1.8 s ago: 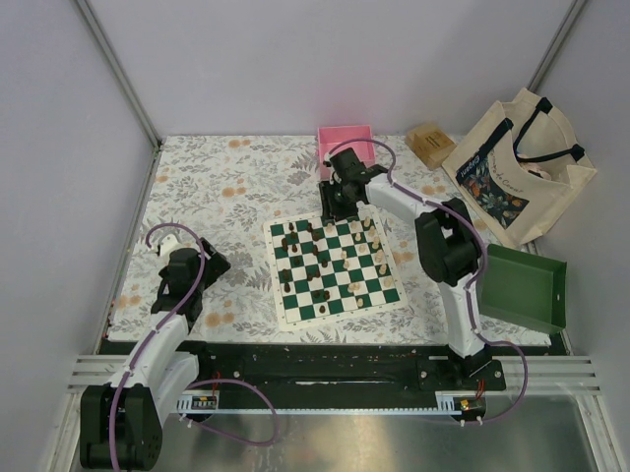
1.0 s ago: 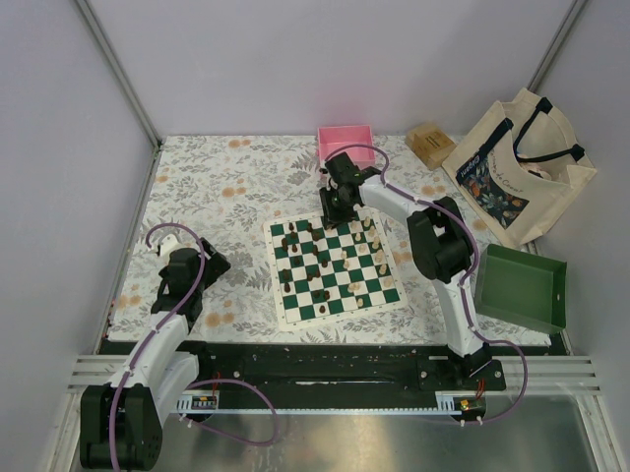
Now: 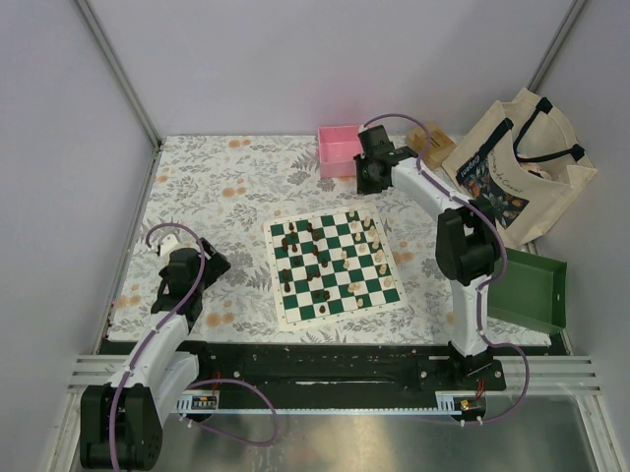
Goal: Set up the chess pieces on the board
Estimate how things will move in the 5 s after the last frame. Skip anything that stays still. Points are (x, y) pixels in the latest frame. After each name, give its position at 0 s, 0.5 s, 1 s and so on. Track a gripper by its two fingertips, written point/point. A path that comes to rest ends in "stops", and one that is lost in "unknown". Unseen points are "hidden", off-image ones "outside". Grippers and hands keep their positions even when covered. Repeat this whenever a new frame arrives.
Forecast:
robot's right gripper: (359, 193)/(363, 193) (362, 200)/(366, 200) (361, 206)/(365, 206) (362, 210)/(366, 210) (360, 211)/(367, 210) (359, 199)/(370, 199) (339, 260)/(351, 257) (344, 277)/(355, 275) (345, 284)/(356, 281) (346, 286)/(356, 284) (347, 286)/(352, 284)

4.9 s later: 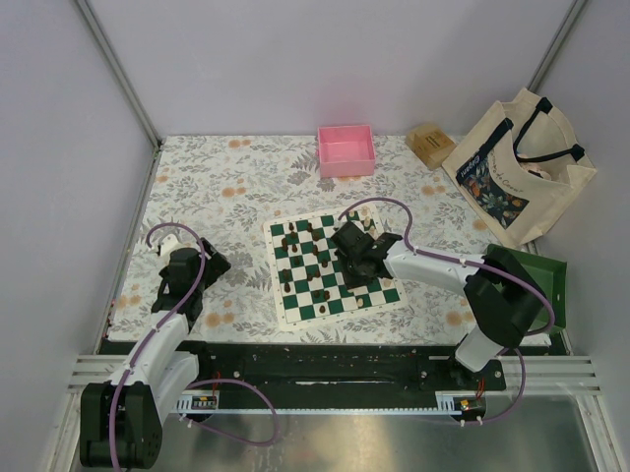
cream chess rook: (351, 287) hidden hidden hidden hidden hidden hidden hidden hidden (392, 294) (392, 294)
robot's right gripper: (347, 286)/(352, 284) (347, 282)/(351, 281) (388, 295)/(392, 295) (391, 289)/(395, 289) (389, 290)/(393, 290) (390, 290)/(394, 290) (388, 291)/(395, 291) (384, 281)/(395, 280) (359, 301)/(371, 298) (354, 300)/(363, 298) (357, 300)/(360, 299)

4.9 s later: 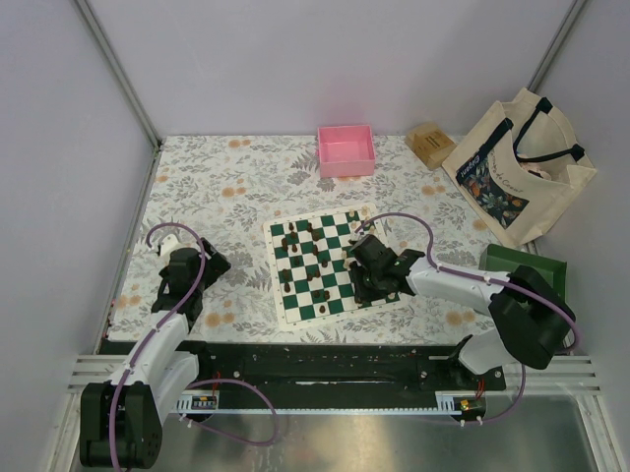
cream chess pawn: (360, 301) hidden hidden hidden hidden (377, 296) stops
robot's right gripper: (356, 300)/(360, 299) (367, 292)/(371, 292) (375, 294)/(378, 293) (374, 294)/(378, 293) (371, 295)/(379, 293) (360, 284)/(370, 282) (351, 285)/(362, 283) (353, 286)/(358, 284) (358, 279)/(362, 279) (370, 282)/(374, 281) (371, 282)/(375, 281)

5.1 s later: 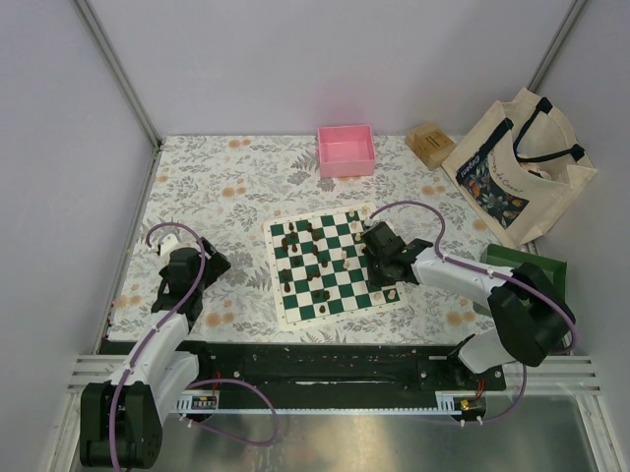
cream chess pawn: (345, 264) (345, 264) (345, 264) (345, 264) (345, 264) (345, 264) (345, 264) (345, 264) (352, 265) (361, 267) (367, 269)
robot's right gripper: (370, 283)/(375, 282) (362, 276)/(372, 275) (341, 264)/(353, 262) (339, 265)/(349, 263) (343, 263)/(346, 262) (353, 263)/(356, 262) (347, 261)/(359, 259) (344, 263)/(355, 261) (344, 261)/(349, 260) (352, 259)/(355, 258) (368, 266)/(371, 265)

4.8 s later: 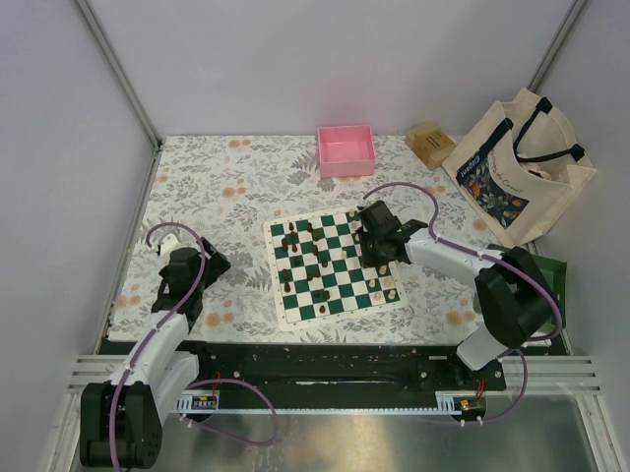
cream chess pawn: (344, 254) (344, 254) (344, 254) (344, 254) (344, 254) (344, 254) (344, 254) (344, 254) (344, 254) (353, 254) (362, 260)
robot's right gripper: (364, 263)/(367, 263) (368, 266)/(371, 265) (368, 269)/(371, 268) (361, 264)/(371, 262) (345, 251)/(358, 249) (339, 251)/(352, 249) (338, 252)/(347, 251) (338, 252)/(346, 251) (341, 254)/(346, 253) (350, 255)/(354, 254) (361, 260)/(364, 259)

